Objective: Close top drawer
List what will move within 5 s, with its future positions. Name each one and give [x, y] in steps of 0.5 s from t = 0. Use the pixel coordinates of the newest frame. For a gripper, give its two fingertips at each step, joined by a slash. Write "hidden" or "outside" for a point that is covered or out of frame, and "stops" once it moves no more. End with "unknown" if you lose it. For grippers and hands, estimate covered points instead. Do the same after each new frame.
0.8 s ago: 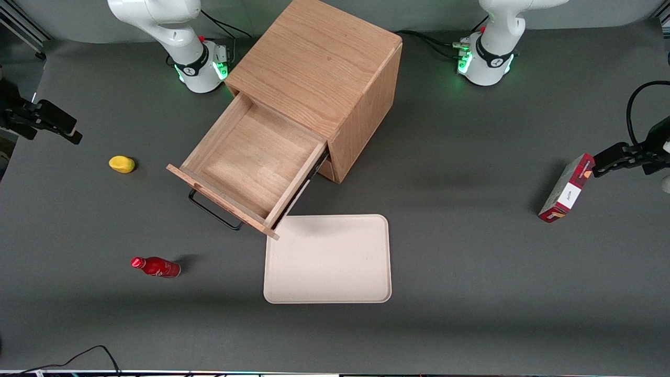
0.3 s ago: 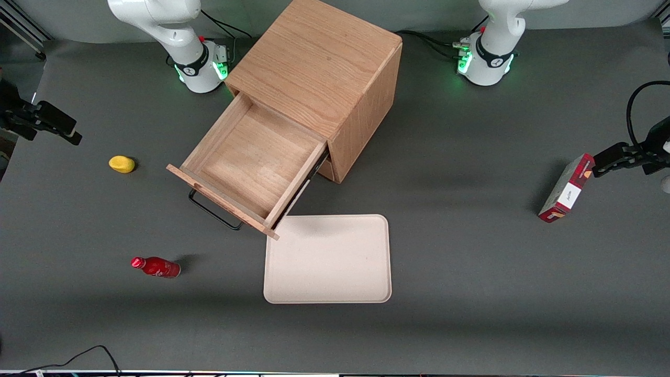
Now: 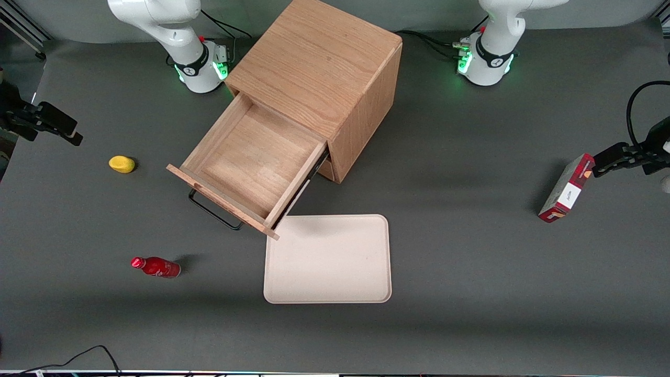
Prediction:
gripper: [38, 138]/[80, 142] [80, 152]/[125, 148] [104, 166]/[148, 159] [113, 178]/[153, 151] [130, 201]/[157, 165] [153, 221]/[173, 188] [169, 221]/[189, 191] [183, 226]/[201, 200] [190, 229]/[208, 203] [196, 233]/[214, 208] [199, 234]/[217, 210]

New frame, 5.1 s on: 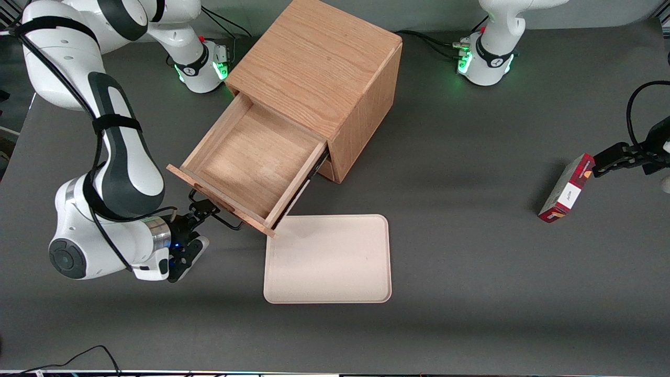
wooden top drawer: [254, 163] [259, 156] [266, 148] [274, 138] [283, 126] [293, 112] [302, 100] [306, 95] stops
gripper: [199, 234]/[218, 210] [207, 228]/[226, 205] [212, 214]/[231, 192] [218, 197]/[237, 175] [224, 183]/[244, 162] [242, 164]/[263, 144] [246, 154]/[267, 135] [253, 144]/[275, 125] [252, 146]/[274, 126] [215, 136]/[245, 115] [107, 107]/[154, 104]

